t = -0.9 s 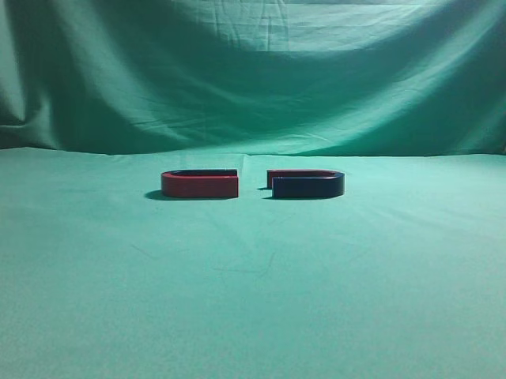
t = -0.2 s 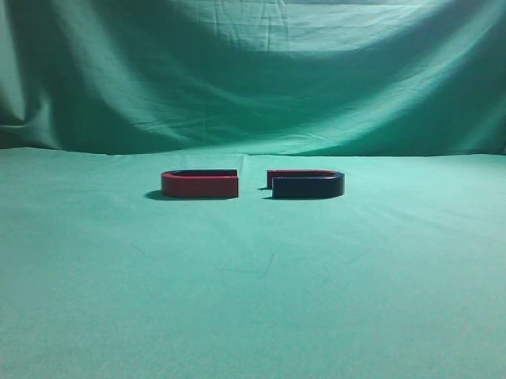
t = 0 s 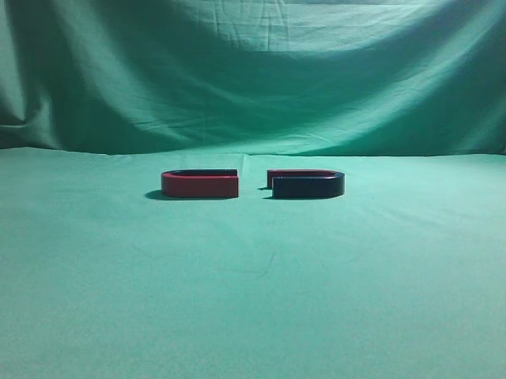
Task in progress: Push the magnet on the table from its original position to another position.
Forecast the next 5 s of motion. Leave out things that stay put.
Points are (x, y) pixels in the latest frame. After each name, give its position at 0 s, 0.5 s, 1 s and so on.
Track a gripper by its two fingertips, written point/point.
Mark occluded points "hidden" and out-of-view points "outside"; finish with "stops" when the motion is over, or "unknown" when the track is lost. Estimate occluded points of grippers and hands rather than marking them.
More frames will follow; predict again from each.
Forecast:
red and dark blue horseshoe magnet: (305, 183) (305, 183) (305, 183) (305, 183) (305, 183) (305, 183) (305, 183) (296, 183) (276, 183) stops
robot's right gripper: outside outside outside outside outside (402, 128)/(402, 128) (366, 176)/(366, 176) (342, 187)/(342, 187) (321, 183)/(321, 183) (343, 29)/(343, 29) outside

